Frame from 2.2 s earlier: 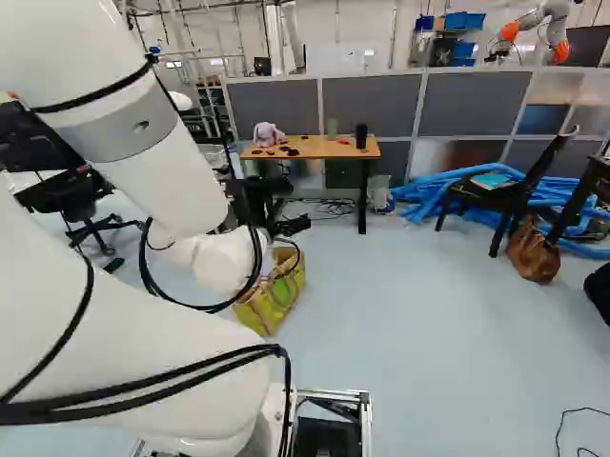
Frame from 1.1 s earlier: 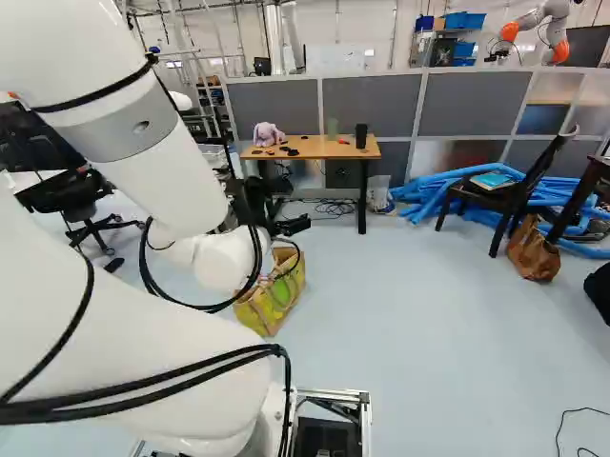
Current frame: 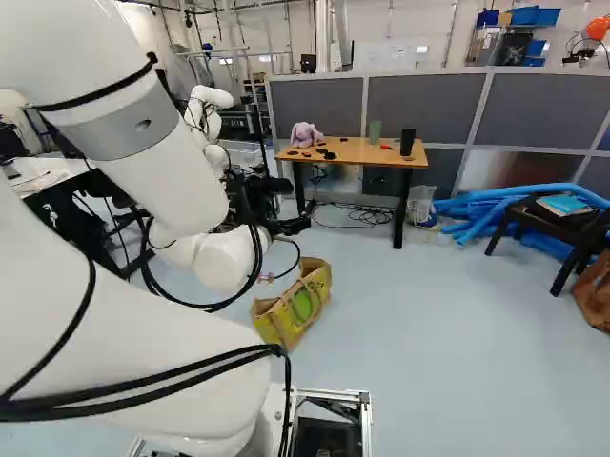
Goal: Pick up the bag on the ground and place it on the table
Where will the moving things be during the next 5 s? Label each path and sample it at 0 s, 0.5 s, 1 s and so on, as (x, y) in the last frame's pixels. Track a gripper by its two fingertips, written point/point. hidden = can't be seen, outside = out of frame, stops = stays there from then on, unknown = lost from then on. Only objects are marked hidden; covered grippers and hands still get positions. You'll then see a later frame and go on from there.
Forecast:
yellow-green burlap tote bag: (293, 304) (292, 309) (292, 318) (296, 327) (298, 331) stops
black two-finger gripper: (227, 238)/(275, 242) (227, 238)/(275, 242) (227, 238)/(275, 242) (227, 238)/(275, 242) (228, 239)/(277, 242) (233, 242)/(280, 246) (240, 248)/(286, 253) (248, 254)/(292, 261) (254, 262)/(296, 270) (261, 269)/(299, 280) (267, 274)/(303, 283)

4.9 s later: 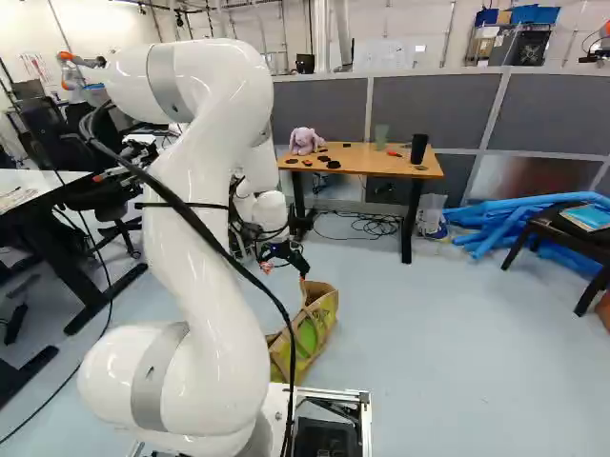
black two-finger gripper: (266, 272)/(303, 282) (269, 279)/(304, 289) (272, 285)/(305, 297) (274, 290)/(305, 303) (276, 295)/(305, 309) (278, 298)/(307, 314) (280, 302)/(308, 319) (281, 307)/(308, 324) (282, 312)/(308, 328) (283, 317)/(308, 333) (286, 324)/(305, 336)

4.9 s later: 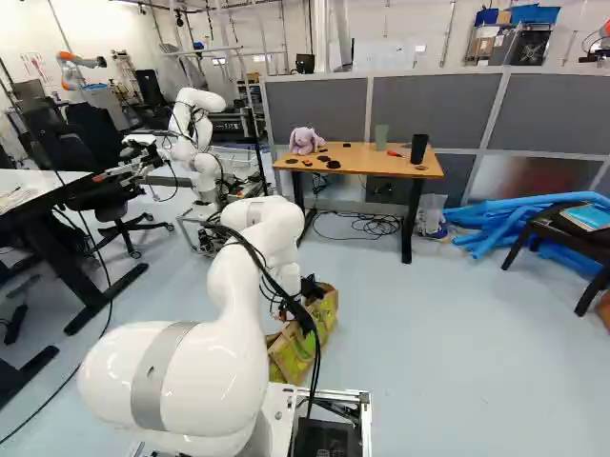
yellow-green burlap tote bag: (298, 334) (298, 336) (299, 334) (299, 331) (299, 327) (299, 323) (298, 318) (298, 312) (297, 306) (297, 299) (298, 291)
black two-finger gripper: (284, 322)/(307, 336) (294, 331)/(298, 335) (293, 328)/(298, 332) (293, 323)/(297, 327) (292, 318)/(297, 322) (291, 313)/(296, 316) (291, 308)/(295, 311) (291, 302)/(295, 306) (291, 296)/(296, 299) (292, 289)/(296, 293) (294, 281)/(298, 285)

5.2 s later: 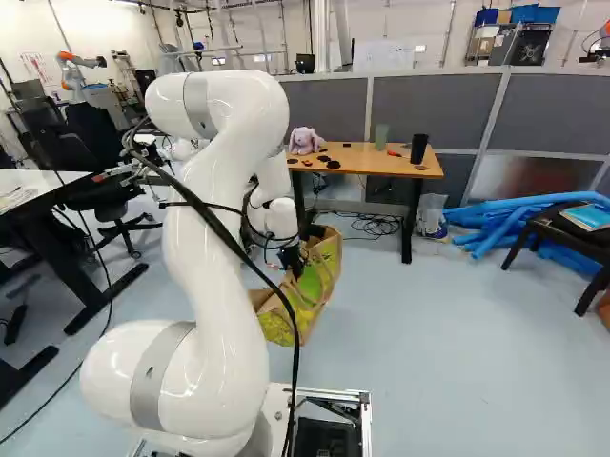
yellow-green burlap tote bag: (298, 288) (300, 278) (301, 269) (303, 261) (304, 252) (305, 241) (304, 231) (304, 224) stops
black two-finger gripper: (295, 278)/(299, 282) (296, 270)/(301, 274) (298, 262)/(303, 266) (300, 253)/(305, 257) (302, 245)/(307, 248) (302, 234)/(307, 238) (302, 225)/(306, 229) (301, 218)/(306, 222) (302, 214)/(306, 218) stops

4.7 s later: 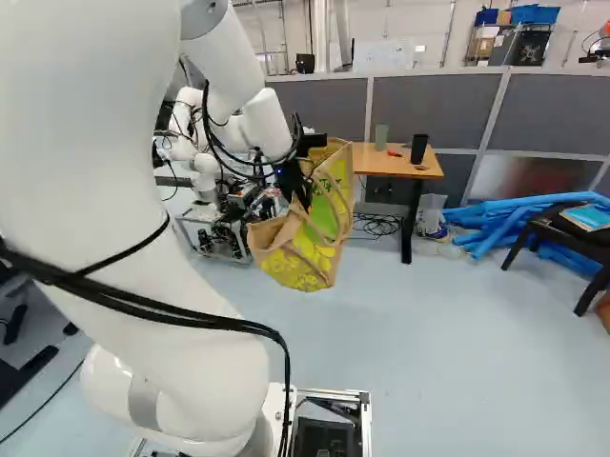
yellow-green burlap tote bag: (305, 218) (309, 226) (311, 228) (315, 221) (319, 214) (327, 203) (337, 196) (341, 198) (335, 200) (319, 190) (302, 179)
black two-finger gripper: (304, 211)/(309, 215) (307, 215)/(313, 218) (310, 211)/(315, 214) (314, 200)/(319, 203) (318, 190)/(323, 192) (324, 180)/(331, 182) (330, 170)/(336, 172) (330, 170)/(336, 172) (328, 173)/(335, 175) (317, 168)/(324, 170) (306, 162)/(313, 164)

